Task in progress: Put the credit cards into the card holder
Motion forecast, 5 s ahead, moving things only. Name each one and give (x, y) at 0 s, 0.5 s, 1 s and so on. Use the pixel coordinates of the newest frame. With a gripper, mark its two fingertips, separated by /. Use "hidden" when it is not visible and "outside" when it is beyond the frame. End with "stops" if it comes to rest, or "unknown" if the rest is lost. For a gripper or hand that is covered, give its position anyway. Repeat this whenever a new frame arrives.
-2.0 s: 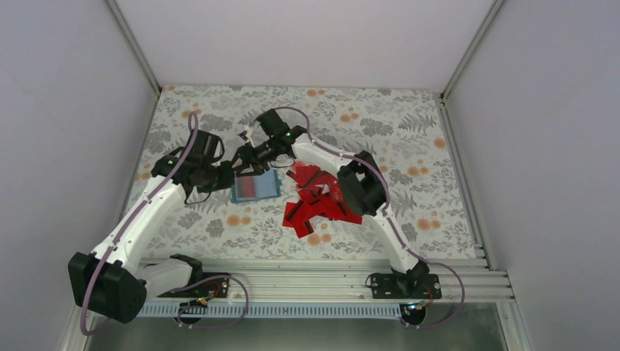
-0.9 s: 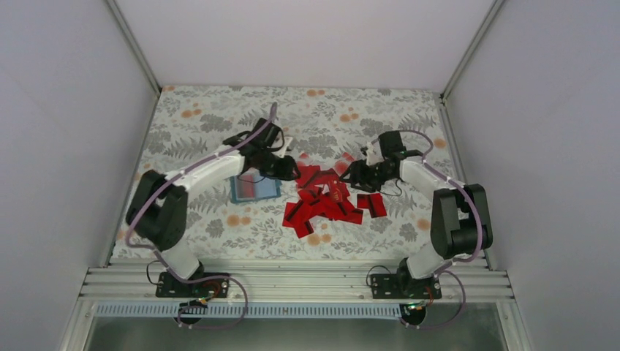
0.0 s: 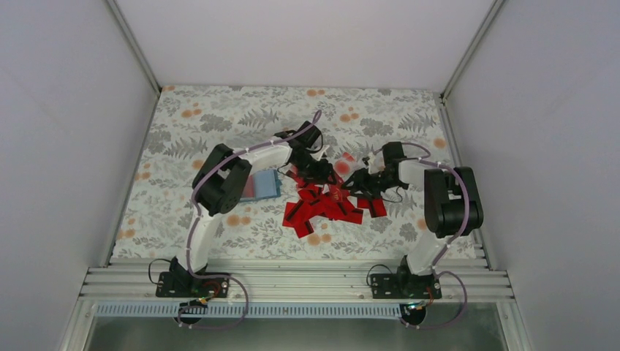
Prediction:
red credit card with gold print: (336, 192) (336, 192) (335, 189) (335, 186) (335, 182) (335, 181) (331, 174) (318, 156) (281, 138) (247, 168) (243, 180)
robot's left gripper: (324, 183)/(336, 184) (328, 186)/(339, 186) (329, 186)/(339, 184) (335, 190)/(341, 189) (332, 189)/(336, 188) (333, 188)/(334, 187) (332, 183)/(333, 183) (318, 162)/(318, 162) (281, 143)/(281, 143) (246, 172)/(247, 172) (240, 186)/(240, 186)
robot's right gripper: (342, 187)/(351, 193) (342, 190)/(347, 194) (340, 190)/(344, 194) (339, 189)/(342, 193) (339, 189)/(342, 193) (338, 189)/(341, 193) (338, 183)/(343, 188) (339, 169)/(344, 174) (333, 170)/(338, 174) (326, 174)/(331, 178) (318, 175)/(323, 179)

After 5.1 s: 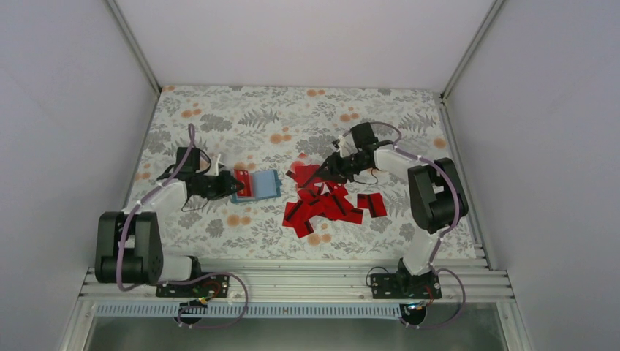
red credit card with gold print: (242, 183) (246, 187) (250, 189) (254, 186) (256, 184) stops
robot's left gripper: (242, 186)/(243, 186) (247, 190)/(247, 190) (250, 193)/(250, 193) (255, 191)/(255, 190) (256, 189)/(256, 189) (257, 191)/(257, 191) (260, 187)/(260, 186) stops
robot's right gripper: (315, 174)/(321, 178) (312, 175)/(318, 178) (310, 174)/(316, 177) (310, 174)/(316, 177) (307, 179)/(313, 182) (306, 177)/(312, 180) (302, 181)/(308, 184) (288, 186)/(294, 189) (284, 183)/(289, 186) stops

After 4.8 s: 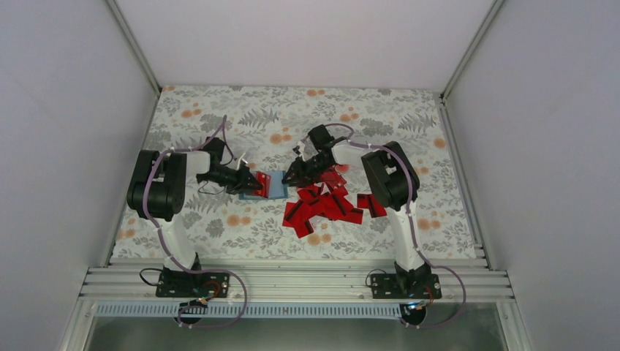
robot's left gripper: (262, 188)/(262, 187) (262, 187)/(262, 186) (262, 184)/(262, 184) (262, 183)/(262, 183) (263, 183)/(264, 183) (266, 185)/(266, 185) (267, 186)/(268, 185) (263, 185)/(269, 181) (255, 183)/(271, 176) (250, 186)/(272, 180) (255, 189)/(280, 185)

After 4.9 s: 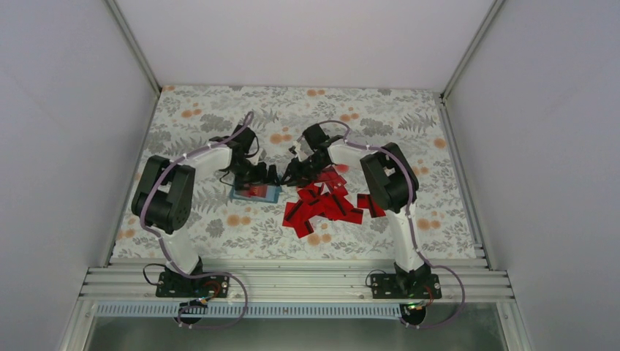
blue card holder: (256, 187) (257, 188) (257, 188) (257, 188) (258, 188) (265, 187) (268, 188) stops
red credit card with gold print: (258, 185) (258, 186) (260, 187) (260, 187) (261, 187) (266, 186) (271, 185) (276, 185) stops
robot's left gripper: (254, 189)/(279, 184) (249, 186)/(276, 185) (250, 179)/(275, 179) (251, 189)/(275, 188) (257, 188)/(280, 187) (266, 189)/(286, 184) (268, 184)/(288, 179) (257, 179)/(273, 175) (261, 188)/(268, 187) (269, 188)/(274, 187) (271, 188)/(276, 187)
robot's right gripper: (282, 184)/(288, 185) (283, 184)/(289, 186) (283, 186)/(289, 188) (279, 189)/(285, 191) (279, 188)/(285, 189) (282, 183)/(288, 185) (291, 179)/(297, 180) (291, 175)/(297, 177) (283, 175)/(290, 177) (285, 182)/(291, 185) (283, 182)/(289, 185)

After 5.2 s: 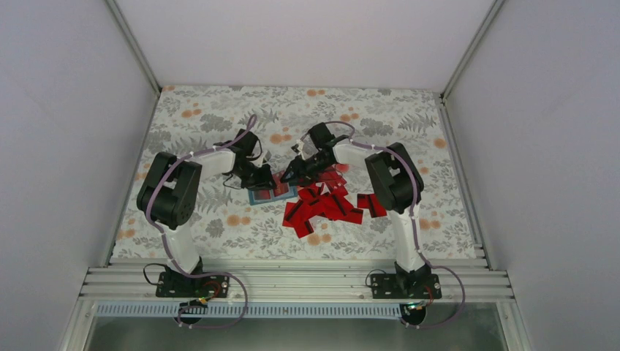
blue card holder: (272, 188) (270, 188) (268, 189) (256, 193) stops
red credit card with gold print: (280, 184) (275, 186) (258, 189) (247, 195) stops
robot's left gripper: (271, 188)/(276, 187) (268, 182)/(273, 181) (247, 181)/(252, 180) (234, 189)/(241, 187) (230, 178)/(239, 176) (223, 180)/(239, 176) (257, 173)/(273, 171) (289, 162)/(301, 162) (306, 166)/(318, 167) (308, 170)/(319, 171) (309, 174)/(319, 172)
robot's right gripper: (281, 181)/(287, 184) (274, 183)/(280, 185) (260, 184)/(266, 186) (244, 187)/(251, 189) (234, 191)/(241, 194) (249, 169)/(258, 171) (321, 169)/(330, 173) (316, 169)/(325, 177) (314, 175)/(322, 184) (312, 177)/(320, 186) (311, 179)/(318, 187)

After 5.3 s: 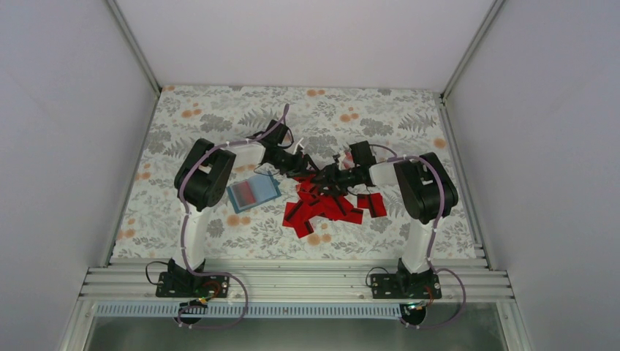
red credit card with black stripe: (310, 180) (313, 182) (316, 179) (315, 165) (307, 148) (294, 143) (286, 141) (277, 140) (248, 162) (238, 193) (242, 200)
robot's left gripper: (310, 177)/(320, 174) (314, 187)/(323, 183) (312, 188)/(323, 185) (300, 167)/(313, 164) (280, 159)/(287, 156) (281, 142)/(284, 140) (282, 136)/(282, 136) (279, 133)/(279, 133) (241, 157)/(241, 157) (233, 191)/(233, 191) (237, 198)/(237, 198)
robot's right gripper: (310, 181)/(317, 189) (312, 185)/(315, 189) (314, 187)/(315, 188) (312, 175)/(313, 175) (301, 147)/(302, 147) (284, 147)/(284, 148) (281, 146)/(281, 146) (280, 147)/(282, 150) (283, 159)/(290, 163) (280, 171)/(289, 175) (273, 177)/(282, 180)

